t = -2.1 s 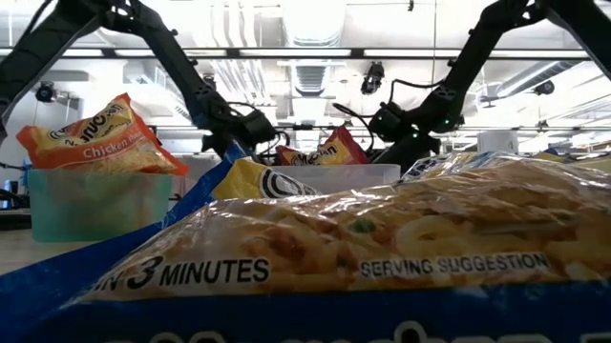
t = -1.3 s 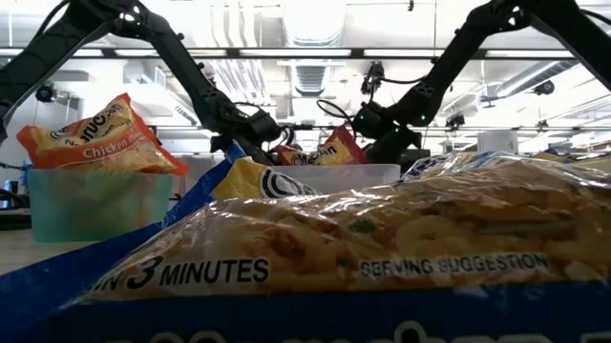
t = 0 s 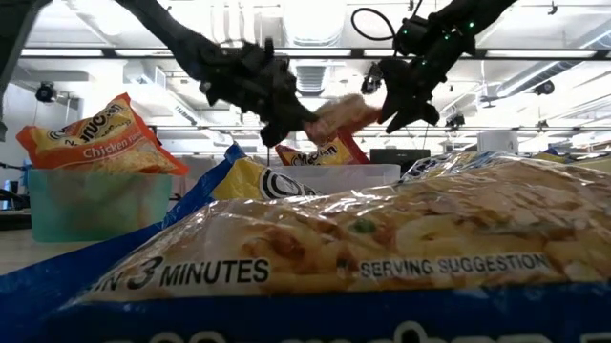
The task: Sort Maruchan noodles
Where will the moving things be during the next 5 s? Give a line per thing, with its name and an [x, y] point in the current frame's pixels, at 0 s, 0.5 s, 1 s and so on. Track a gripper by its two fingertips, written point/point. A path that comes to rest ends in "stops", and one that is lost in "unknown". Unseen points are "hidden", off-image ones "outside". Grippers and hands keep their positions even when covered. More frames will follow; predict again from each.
red beef ramen packet: [342, 118] [333, 84] [324, 116] [331, 141] [334, 155] [336, 166] [342, 183] stops
robot's left gripper: [317, 125]/[317, 118] [300, 90]/[299, 81] [287, 121]/[287, 112] [302, 150]/[302, 146] [307, 184]/[307, 183] [306, 173]/[308, 173] [303, 143]/[307, 141] [279, 125]/[275, 118] [255, 128]/[253, 119] [242, 108]/[241, 90] [90, 64]/[71, 8]

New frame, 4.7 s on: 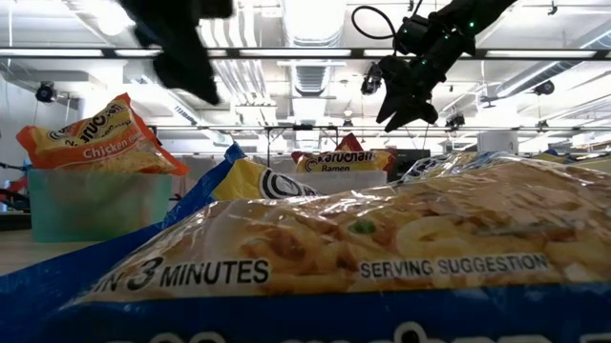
blue soy sauce ramen packet: hidden hidden hidden hidden hidden hidden hidden hidden [3, 124] [46, 67] [141, 13]
robot's left gripper: [216, 102]/[210, 78] [2, 67]/outside outside outside outside outside outside outside outside outside outside

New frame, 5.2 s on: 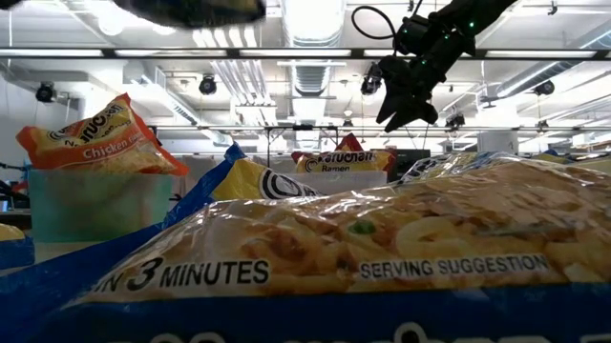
blue soy sauce ramen packet: [186, 2] [205, 45] [218, 83] [226, 128] [242, 149] [260, 167] [307, 151] [341, 121] [349, 104] [357, 87] [362, 71]
robot's left gripper: outside [181, 0]/outside [201, 64]/[203, 63] [229, 102]/[231, 102] [233, 131]/[234, 131] [251, 161]/[252, 162] [301, 139]/[302, 139] [331, 106]/[331, 105] [333, 95]/[334, 94] [339, 70]/[339, 69] [343, 60]/[343, 58]
robot's right gripper: [381, 120]/[387, 127] [377, 118]/[387, 127] [372, 115]/[380, 123] [386, 125]/[393, 132] [406, 135]/[413, 141] [414, 137]/[421, 144] [418, 151]/[424, 157] [394, 112]/[397, 121] [395, 89]/[397, 108] [386, 73]/[388, 94] [383, 62]/[386, 82]

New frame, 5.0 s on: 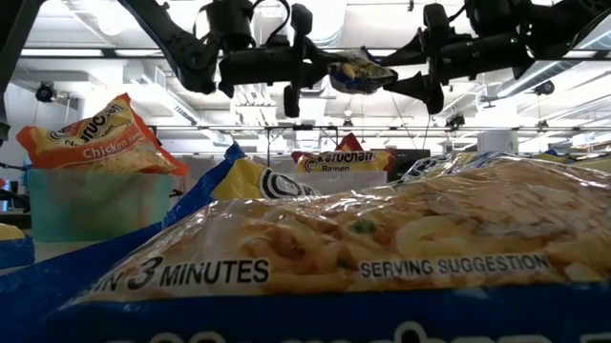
blue soy sauce ramen packet: [362, 71] [362, 55] [367, 52] [375, 52] [379, 56] [380, 60] [452, 44] [523, 27] [562, 57] [573, 123] [576, 153]
robot's left gripper: [343, 60]/[343, 58] [345, 44]/[345, 42] [349, 44]/[349, 42] [366, 49]/[366, 47] [372, 52]/[372, 50] [362, 58]/[358, 44] [349, 88]/[346, 72] [346, 98]/[343, 82] [352, 90]/[348, 74] stops
robot's right gripper: [383, 62]/[386, 82] [382, 53]/[386, 73] [383, 37]/[384, 58] [384, 39]/[384, 54] [383, 51]/[384, 55] [391, 53]/[391, 57] [415, 53]/[415, 58] [501, 0]/[500, 8] [563, 15]/[560, 25] [567, 55]/[565, 65] [568, 86]/[566, 93]

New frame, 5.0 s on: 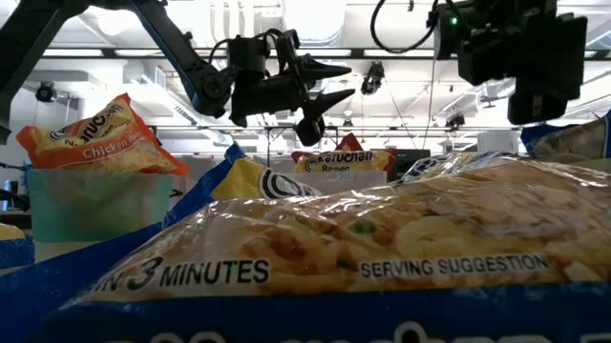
blue soy sauce ramen packet: [353, 253] [353, 253] [353, 253] [353, 253] [352, 254] [348, 255] [363, 255] [383, 254] [396, 250] [406, 246] [415, 246]
robot's left gripper: [355, 87]/[351, 70] [360, 68]/[354, 49] [352, 21]/outside [291, 52]/[286, 8] [200, 122]/[198, 69] [163, 203]/[159, 142] [176, 272]/[175, 228] [185, 281]/[179, 229] [226, 283]/[230, 241] [260, 266]/[269, 238] [267, 261]/[275, 235]
robot's right gripper: [568, 86]/[566, 93] [517, 39]/[516, 52] outside outside/[502, 7] [485, 65]/[474, 123] [446, 82]/[439, 139] [461, 152]/[451, 198] [497, 197]/[477, 248] [493, 171]/[463, 246] [507, 166]/[477, 234] [517, 181]/[500, 214]

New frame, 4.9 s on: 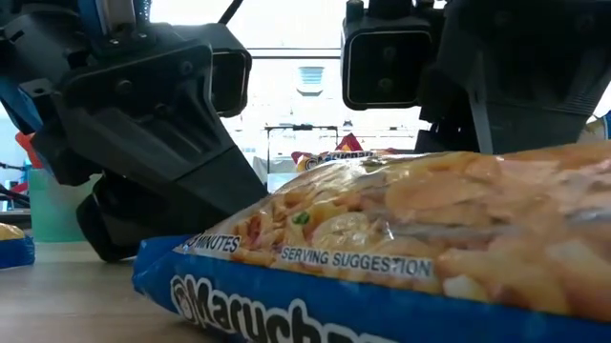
blue soy sauce ramen packet: [575, 153] hidden hidden hidden [575, 158] hidden [563, 164] [567, 162] [572, 160] stops
blue soy sauce ramen packet: [409, 248] [439, 240] [487, 189] [524, 150] [557, 114] [569, 110] [588, 117] [604, 131] [606, 150] stops
robot's left gripper: [266, 261]/[275, 235] [286, 194]/[292, 161] [275, 169]/[279, 144] [301, 175]/[310, 157] [319, 170]/[328, 155] [325, 160]/[334, 147] stops
robot's right gripper: [509, 181]/[489, 220] [609, 168]/[609, 170] [564, 141]/[564, 141] [543, 40]/[543, 40] [603, 37]/[603, 37] [608, 78]/[608, 78] outside outside outside outside outside

